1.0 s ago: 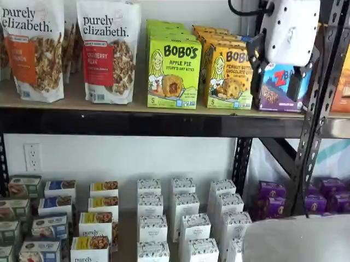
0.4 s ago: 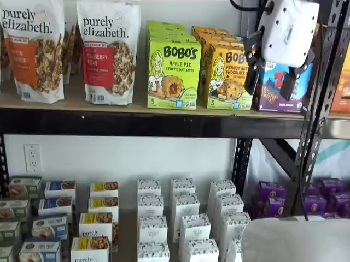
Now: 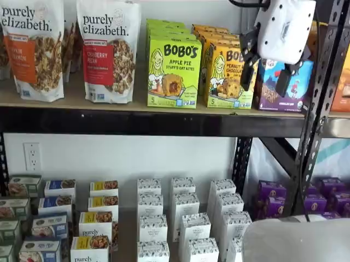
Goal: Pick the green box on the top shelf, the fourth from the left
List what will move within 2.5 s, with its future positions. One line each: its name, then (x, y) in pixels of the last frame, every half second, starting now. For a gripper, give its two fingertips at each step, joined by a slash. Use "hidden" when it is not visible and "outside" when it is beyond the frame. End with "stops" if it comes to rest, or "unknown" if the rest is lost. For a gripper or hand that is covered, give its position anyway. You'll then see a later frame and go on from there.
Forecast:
white gripper with black fingers: (245, 90)/(281, 97) (231, 83)/(266, 89) (218, 70)/(252, 75) (207, 61)/(240, 67) (196, 52)/(228, 59) (185, 44)/(215, 50)

